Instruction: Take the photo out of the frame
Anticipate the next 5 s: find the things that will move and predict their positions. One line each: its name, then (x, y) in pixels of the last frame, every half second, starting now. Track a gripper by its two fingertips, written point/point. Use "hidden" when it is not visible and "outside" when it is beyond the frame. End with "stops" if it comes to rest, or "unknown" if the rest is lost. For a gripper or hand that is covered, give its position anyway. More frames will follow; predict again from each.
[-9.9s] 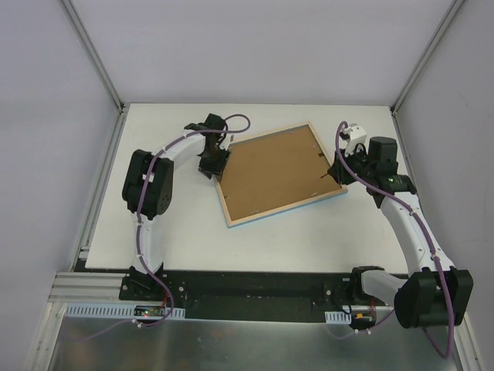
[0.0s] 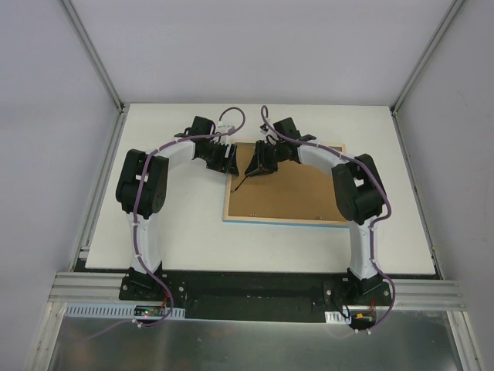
thin black screwdriver: (246, 176) (244, 177) (243, 178) (241, 177) (240, 177) (239, 177) (238, 176) (236, 176) stops
robot's right gripper: (246, 174)/(249, 175) (243, 175)/(246, 176) (241, 176)/(244, 177) (240, 176)/(243, 178) (238, 176)/(241, 177) (239, 176)/(242, 177) (236, 176)/(239, 176) (233, 175)/(236, 175) (231, 174)/(234, 174) (233, 170)/(236, 170) (230, 173)/(233, 172)

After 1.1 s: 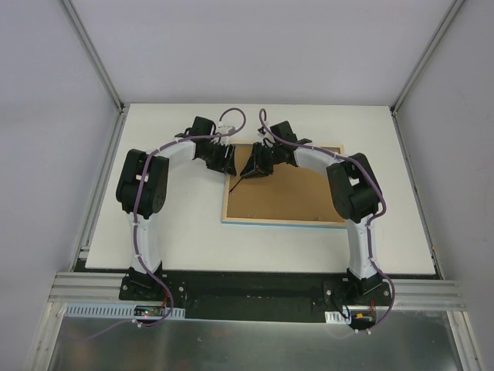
thin black screwdriver: (242, 178) (241, 177) (240, 177) (239, 177) (237, 176) (236, 176) stops
robot's right gripper: (241, 176)/(244, 177) (240, 176)/(243, 178) (238, 176)/(241, 177) (239, 176)/(242, 177) (235, 176)/(238, 176) (232, 175)/(235, 175) (231, 174)/(234, 174) (233, 169)/(237, 169) (230, 173)/(233, 172) stops

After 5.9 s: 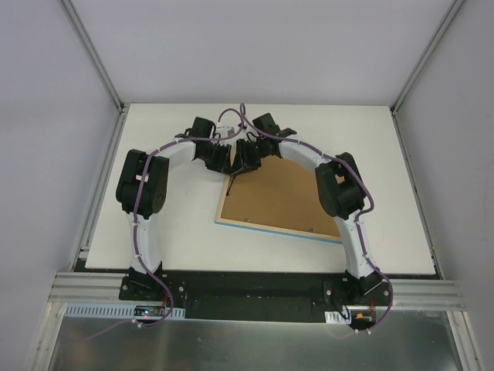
thin black screwdriver: (234, 176) (235, 177) (242, 166) (239, 171) (238, 173) (238, 174) (237, 175) (236, 175) stops
robot's right gripper: (231, 174)/(234, 174) (232, 174)/(236, 174) (239, 162)/(242, 163) (235, 169)/(238, 170) (235, 170)/(238, 172) (235, 172)/(238, 174) (234, 173)/(237, 174) (233, 173)/(236, 175) (231, 172)/(234, 173) stops

